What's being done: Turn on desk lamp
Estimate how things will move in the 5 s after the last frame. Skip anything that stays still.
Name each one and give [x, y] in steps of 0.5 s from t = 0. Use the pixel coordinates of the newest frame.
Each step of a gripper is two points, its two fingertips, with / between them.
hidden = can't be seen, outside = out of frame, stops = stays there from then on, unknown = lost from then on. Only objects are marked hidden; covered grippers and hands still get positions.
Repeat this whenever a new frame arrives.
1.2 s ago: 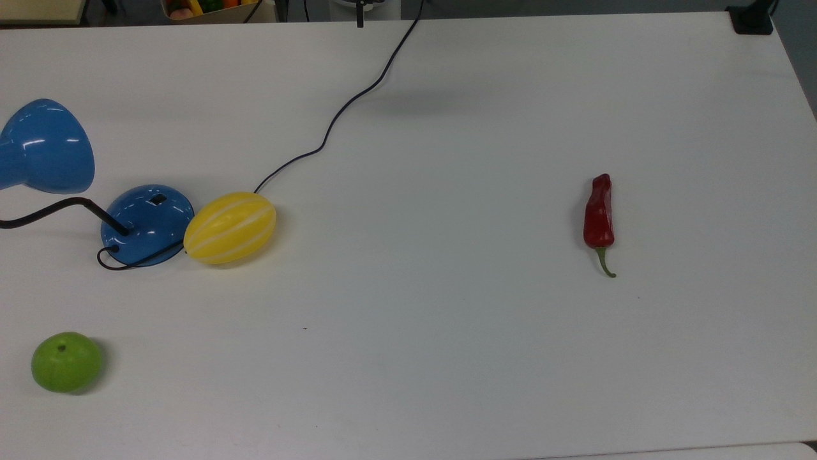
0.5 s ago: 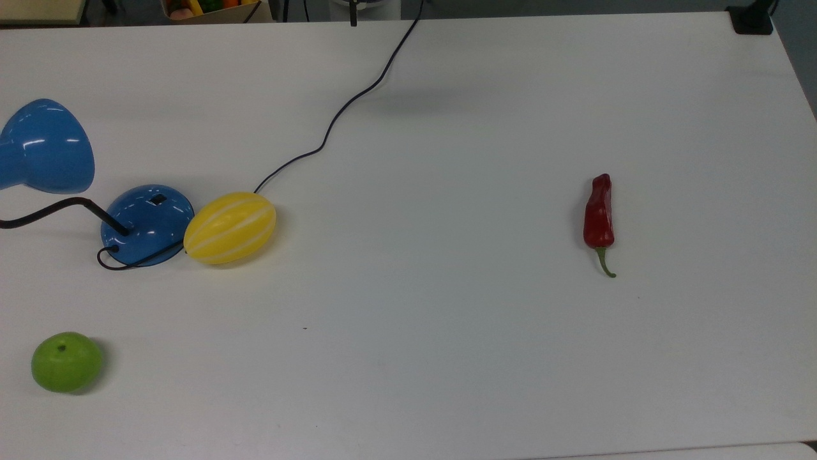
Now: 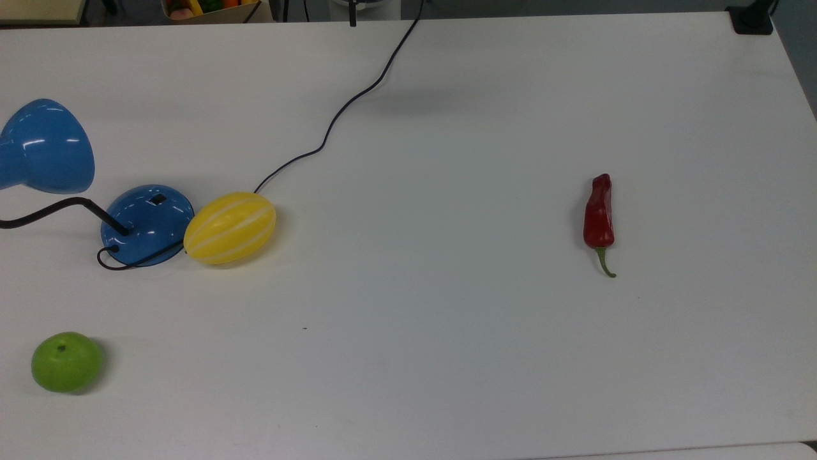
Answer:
gripper: [278, 16]/[348, 21] [301, 25]/[328, 26] [313, 26]/[314, 26] [280, 45]/[281, 45] [250, 88]/[251, 88] [206, 136]/[207, 136] [186, 174]/[186, 174] [165, 188]/[166, 188] [158, 196]/[158, 196] [151, 202]/[152, 202] [151, 202]/[151, 202]

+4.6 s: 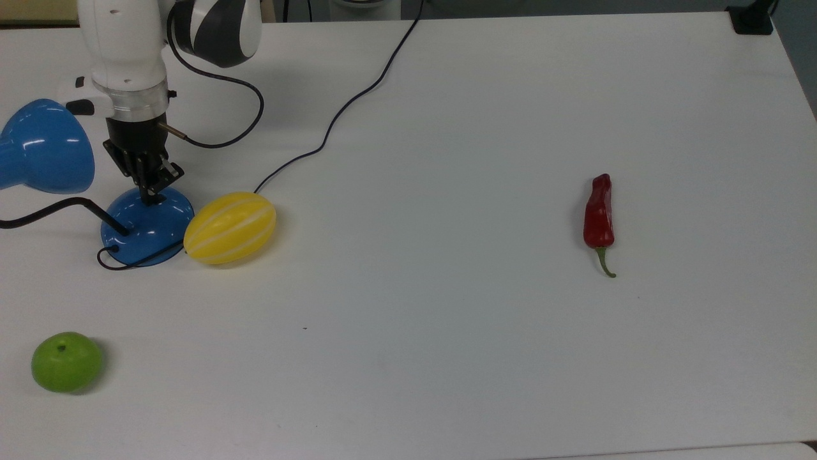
gripper: [151, 202]/[151, 202] [151, 202]/[151, 202] [150, 202]/[150, 202] [145, 203]/[145, 203] [141, 201]/[141, 201] [191, 172]/[192, 172] [273, 123]/[273, 123] [320, 65]/[321, 65] [328, 39]/[331, 39] [293, 33]/[344, 37] [280, 26]/[350, 32]

